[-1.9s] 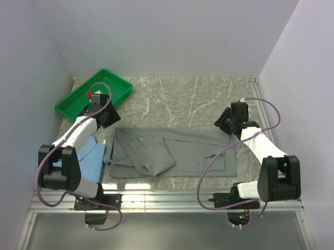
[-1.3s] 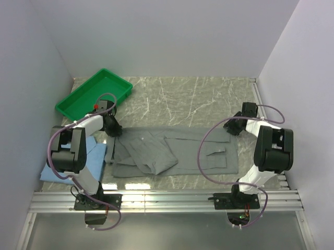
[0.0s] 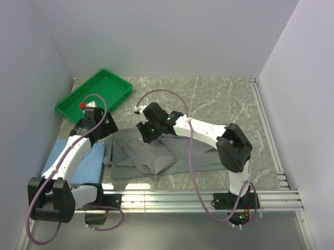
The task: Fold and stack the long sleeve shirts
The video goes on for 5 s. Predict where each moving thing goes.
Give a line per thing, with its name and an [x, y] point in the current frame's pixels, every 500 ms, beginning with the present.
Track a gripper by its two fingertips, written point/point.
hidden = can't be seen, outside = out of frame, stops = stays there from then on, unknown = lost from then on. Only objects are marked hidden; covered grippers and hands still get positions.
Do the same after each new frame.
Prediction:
grey long sleeve shirt: [170, 151] [170, 151] [170, 151] [169, 148] [167, 145] [166, 144] [168, 147] [169, 150] [169, 152] stops
robot's right gripper: [145, 141]/[150, 137] [150, 142]/[155, 138] [152, 143]/[152, 143] [149, 121]/[149, 121] [164, 92]/[164, 92] [149, 71]/[149, 71] [157, 74]/[157, 74] [146, 121]/[146, 121] [162, 175]/[164, 169] [152, 174]/[153, 165] [149, 175]/[150, 168]

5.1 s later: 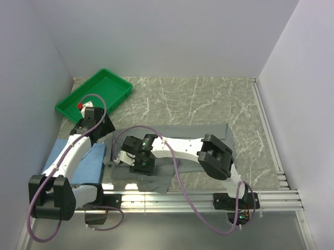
robot's left gripper: [94, 136]/[110, 128] [94, 136]/[110, 129] [94, 136]/[110, 129] [113, 129]/[127, 124] [131, 141]/[141, 137] [131, 149]/[140, 145] stops
robot's right gripper: [149, 175]/[149, 167] [149, 173]/[149, 173] [148, 160]/[148, 160] [146, 149]/[146, 149] [148, 143]/[148, 143] [167, 130]/[167, 130] [200, 132]/[200, 132] [206, 130]/[206, 130] [212, 141]/[217, 144] [218, 138]/[226, 144] [208, 136]/[215, 142]

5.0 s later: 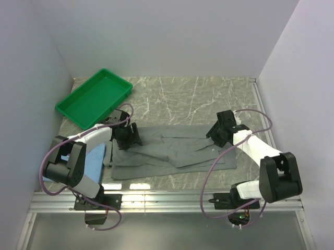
robot's left gripper: [131, 149]/[142, 144] [131, 149]/[142, 144] [131, 149]/[142, 144] [131, 149]/[142, 144] [129, 148]/[141, 144] [126, 141]/[142, 136] [124, 139]/[139, 134] [128, 141]/[135, 138] [127, 145]/[131, 142] [131, 134]/[136, 130] [129, 128]/[143, 119]
robot's right gripper: [208, 137]/[215, 142] [209, 139]/[216, 145] [211, 141]/[216, 146] [212, 139]/[212, 139] [214, 126]/[214, 126] [216, 120]/[216, 120] [207, 117]/[216, 124] [159, 135]/[164, 135] [159, 156]/[164, 156] [178, 155]/[183, 155] [191, 145]/[200, 144]

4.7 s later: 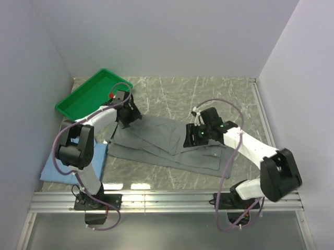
robot's left gripper: [130, 125]/[141, 118] [127, 141]/[139, 132] [133, 136]/[145, 128] [150, 107]/[163, 103] [146, 98]/[161, 94] [124, 114]/[141, 108] [104, 127]/[122, 121] [104, 127]/[122, 121] [104, 127]/[121, 121] [111, 130]/[128, 126] [140, 127]/[151, 123]
robot's right gripper: [184, 146]/[192, 145] [193, 152]/[202, 150] [188, 163]/[195, 160] [168, 168]/[174, 165] [179, 146]/[187, 144] [185, 162]/[191, 159] [186, 167]/[188, 165] [186, 164]/[186, 164] [182, 170]/[182, 170] [177, 162]/[182, 159] [191, 152]/[199, 154]

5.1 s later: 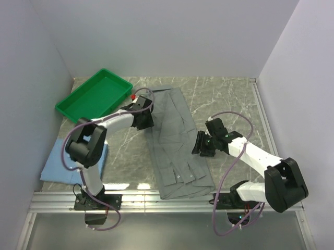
grey long sleeve shirt: [174, 145] [176, 134] [176, 130] [176, 129] [177, 128] [178, 127] [178, 128] [179, 129] [178, 131] [176, 123] [175, 114]
robot's left gripper: [145, 128]/[152, 126] [157, 113]/[161, 112] [149, 109]/[164, 105] [132, 135]/[147, 130] [137, 152]/[151, 146] [144, 165]/[157, 161] [149, 167]/[158, 165] [153, 167]/[153, 167] [152, 172]/[152, 172] [156, 142]/[156, 142] [154, 124]/[154, 124]
robot's right gripper: [192, 153]/[200, 154] [192, 146]/[199, 149] [194, 147]/[200, 149] [197, 151]/[197, 152] [199, 142]/[204, 144] [199, 160]/[205, 163] [196, 164]/[202, 168] [200, 170]/[200, 170] [201, 173]/[201, 173] [197, 148]/[197, 148] [195, 129]/[195, 129]

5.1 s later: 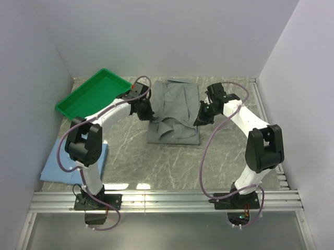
grey long sleeve shirt: [175, 113] [175, 107] stops
robot's left gripper: [154, 119]/[154, 119] [156, 112]/[156, 112] [157, 106]/[157, 106] [157, 107]/[158, 107] [157, 108]/[158, 108] [157, 108]/[157, 108] [152, 106]/[157, 105] [136, 95]/[147, 89] [120, 123]/[133, 116] [116, 130]/[129, 123] [129, 130]/[140, 124]
robot's right gripper: [195, 125]/[195, 125] [194, 121]/[194, 121] [195, 115]/[195, 115] [194, 110]/[198, 112] [186, 102]/[191, 102] [180, 117]/[184, 116] [179, 97]/[184, 97] [174, 108]/[179, 107] [162, 116]/[170, 109] [166, 102]/[173, 96] [188, 102]/[196, 104]

